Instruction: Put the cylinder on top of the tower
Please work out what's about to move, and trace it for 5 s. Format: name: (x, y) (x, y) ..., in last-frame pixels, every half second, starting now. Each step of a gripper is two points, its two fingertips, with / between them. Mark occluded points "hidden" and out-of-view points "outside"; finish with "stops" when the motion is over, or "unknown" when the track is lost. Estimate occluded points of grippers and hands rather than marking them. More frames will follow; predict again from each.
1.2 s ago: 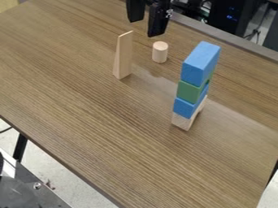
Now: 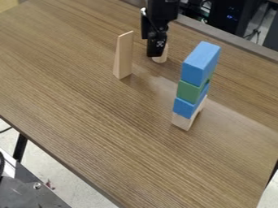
wooden cylinder: (160, 52) (160, 52) (160, 51) hidden hidden hidden hidden hidden (217, 6) (217, 18) (210, 31)
black robot gripper: (154, 55)/(147, 38) (160, 54)/(153, 37) (165, 54)/(158, 38) outside outside outside outside outside (231, 15)/(210, 4) (233, 30)/(211, 14) (227, 43)/(205, 26)

